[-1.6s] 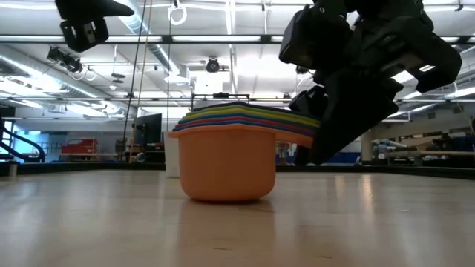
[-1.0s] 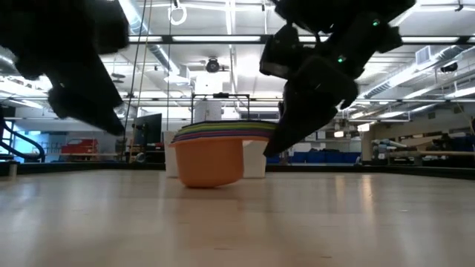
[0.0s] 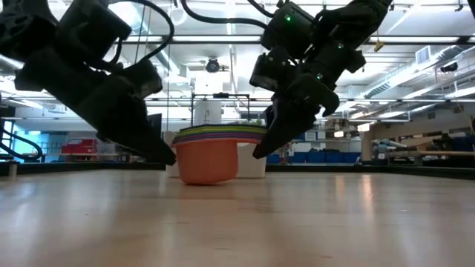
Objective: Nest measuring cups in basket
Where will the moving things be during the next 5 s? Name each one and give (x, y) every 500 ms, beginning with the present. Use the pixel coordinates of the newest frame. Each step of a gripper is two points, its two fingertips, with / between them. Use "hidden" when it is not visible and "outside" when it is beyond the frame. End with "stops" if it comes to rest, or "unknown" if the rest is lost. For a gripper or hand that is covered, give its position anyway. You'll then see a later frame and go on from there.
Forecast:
stack of colorful measuring cups: (212, 153) (211, 148) (210, 143) (211, 112) (220, 91) (226, 111) (222, 129) (222, 140) (226, 141) (231, 143) (238, 143)
white plastic basket: (216, 156) (216, 156) (216, 156) (216, 156) (216, 156) (216, 156) (215, 156) (216, 156) (220, 156) (224, 156) (237, 156)
robot's left gripper: (174, 163)/(174, 159) (179, 180)/(174, 174) (192, 162)/(194, 153) (193, 133)/(198, 120) (202, 105)/(210, 90) (201, 115)/(211, 106) (198, 139)/(208, 135) (195, 144)/(205, 142) (195, 144)/(206, 141) (196, 136)/(207, 132) (201, 132)/(211, 124)
robot's right gripper: (260, 155)/(256, 156) (253, 149)/(249, 151) (252, 144)/(249, 146) (246, 114)/(244, 117) (246, 102)/(246, 105) (245, 107)/(246, 109) (241, 138)/(243, 139) (234, 150)/(235, 150) (247, 148)/(249, 149) (263, 143)/(264, 144) (269, 140)/(270, 142)

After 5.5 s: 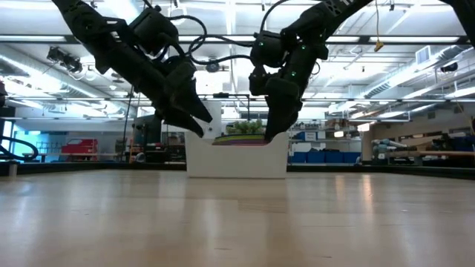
robot's left gripper: (203, 130)/(213, 121) (200, 90)/(207, 75) (179, 60)/(182, 47) (159, 31)/(159, 22) (144, 50)/(144, 49) (133, 66)/(133, 66) (129, 75)/(129, 75) (128, 75)/(128, 75) (128, 68)/(128, 68) stops
robot's right gripper: (266, 137)/(270, 142) (261, 99)/(266, 110) (274, 69)/(280, 89) (305, 49)/(307, 73) (337, 48)/(333, 67) (347, 42)/(342, 58) (362, 36)/(358, 46) (363, 49)/(361, 56) (362, 61)/(360, 65) stops

